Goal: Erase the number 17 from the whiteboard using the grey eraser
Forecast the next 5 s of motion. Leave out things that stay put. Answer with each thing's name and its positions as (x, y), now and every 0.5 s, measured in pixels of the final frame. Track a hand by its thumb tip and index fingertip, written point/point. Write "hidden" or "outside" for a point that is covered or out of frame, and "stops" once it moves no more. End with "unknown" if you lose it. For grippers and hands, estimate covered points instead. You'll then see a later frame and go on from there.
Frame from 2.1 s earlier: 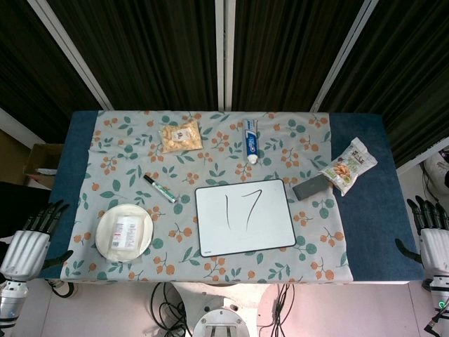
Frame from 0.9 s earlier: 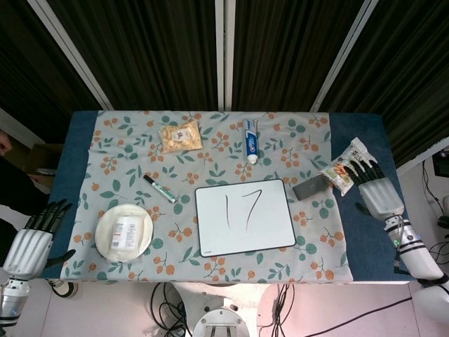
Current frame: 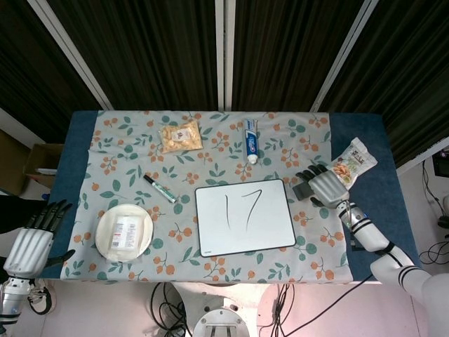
grey eraser: (311, 187) (311, 187) (310, 188) (301, 190) (285, 200) (264, 227) (250, 224) (229, 213) (221, 199) (229, 193) (249, 202)
left robot hand: (75, 250)/(72, 204) (73, 250)/(70, 204) (73, 250)/(70, 204) (73, 249)/(70, 203) (72, 249)/(68, 202) (67, 249)/(61, 203) (64, 249)/(58, 203) (60, 249)/(54, 203) (58, 249)/(51, 203) (60, 249)/(53, 203) (64, 250)/(58, 204)
right robot hand: (311, 198)/(296, 174) (309, 198)/(297, 178) (307, 198)/(297, 180) (298, 200)/(288, 182) (284, 210)/(272, 192) (265, 237)/(250, 221) (251, 234)/(236, 219) (230, 223)/(214, 207) (222, 209)/(205, 192) (230, 203)/(214, 186) (249, 212)/(234, 195)

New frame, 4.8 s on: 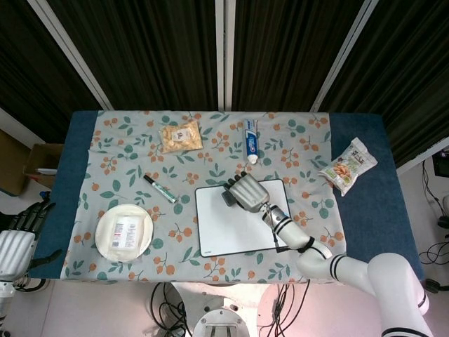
grey eraser: (239, 192) (264, 216) (261, 200) (256, 185) (259, 187) (265, 206) (262, 218) (258, 200) (256, 187) (254, 200) (252, 225)
left robot hand: (61, 249)/(55, 204) (68, 251)/(62, 204) (67, 251)/(61, 204) (65, 250)/(59, 203) (68, 251)/(62, 203) (70, 251)/(67, 204) (71, 251)/(67, 204) (69, 251)/(63, 204) stops
right robot hand: (239, 203)/(224, 185) (264, 226)/(248, 209) (260, 210)/(246, 193) (254, 195)/(242, 177) (256, 197)/(245, 180) (264, 216)/(251, 199) (261, 228)/(247, 211) (256, 211)/(244, 193) (253, 197)/(242, 179) (251, 210)/(241, 193) (250, 235)/(238, 217)

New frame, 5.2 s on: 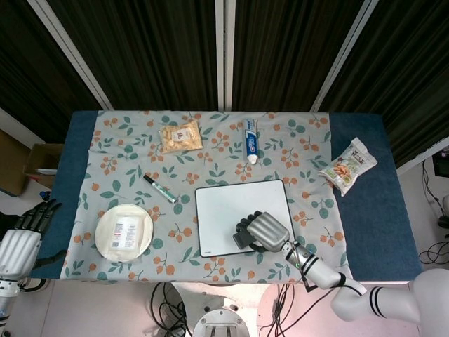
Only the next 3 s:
grey eraser: (251, 234) (231, 217) (228, 196) (239, 218) (265, 228) (316, 201) (321, 204)
right robot hand: (250, 244)/(236, 227) (229, 227)/(217, 209) (225, 206)/(214, 188) (237, 227)/(224, 211) (264, 238)/(250, 220) (311, 211)/(305, 191) (316, 213)/(310, 194)

